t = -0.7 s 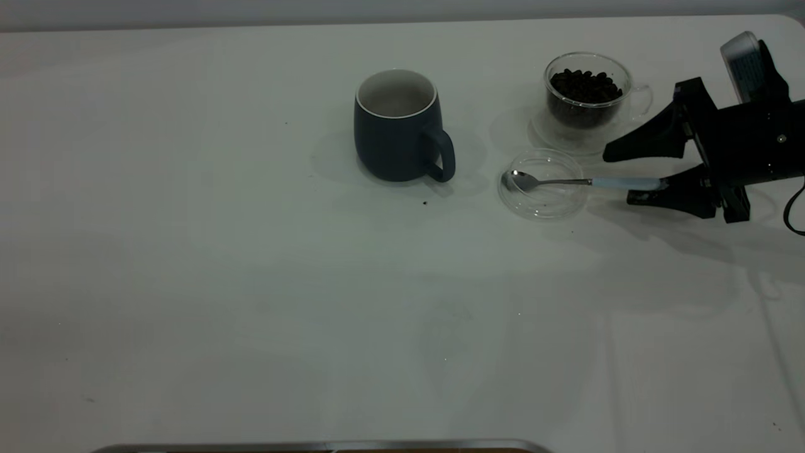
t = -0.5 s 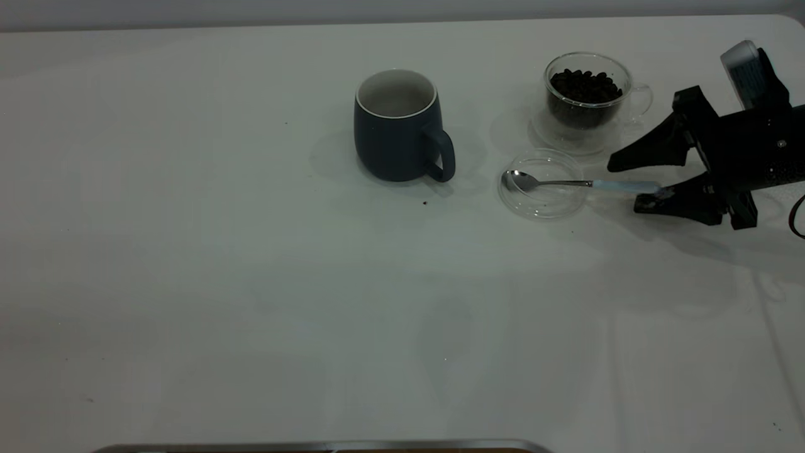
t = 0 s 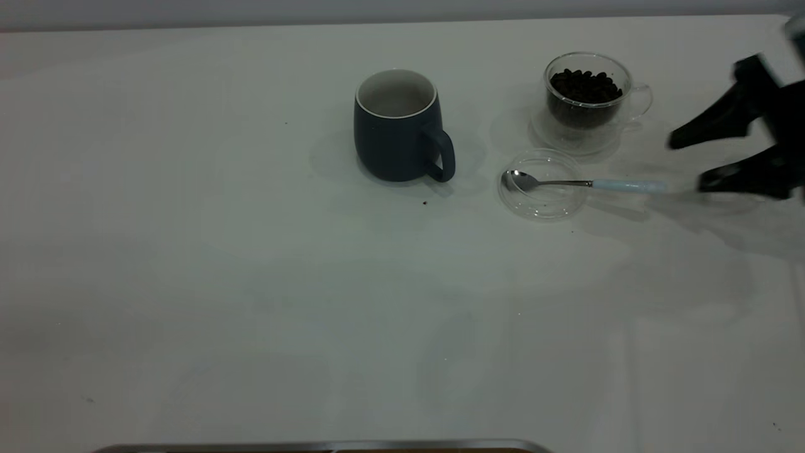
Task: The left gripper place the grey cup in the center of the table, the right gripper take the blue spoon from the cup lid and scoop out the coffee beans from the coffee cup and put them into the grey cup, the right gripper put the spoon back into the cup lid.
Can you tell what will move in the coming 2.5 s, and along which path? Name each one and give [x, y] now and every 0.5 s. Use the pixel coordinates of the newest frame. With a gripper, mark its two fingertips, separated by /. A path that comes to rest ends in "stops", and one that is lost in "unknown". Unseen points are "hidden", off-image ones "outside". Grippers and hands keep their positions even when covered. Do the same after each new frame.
robot's right gripper: [677, 142]/[704, 183] outside outside outside outside outside

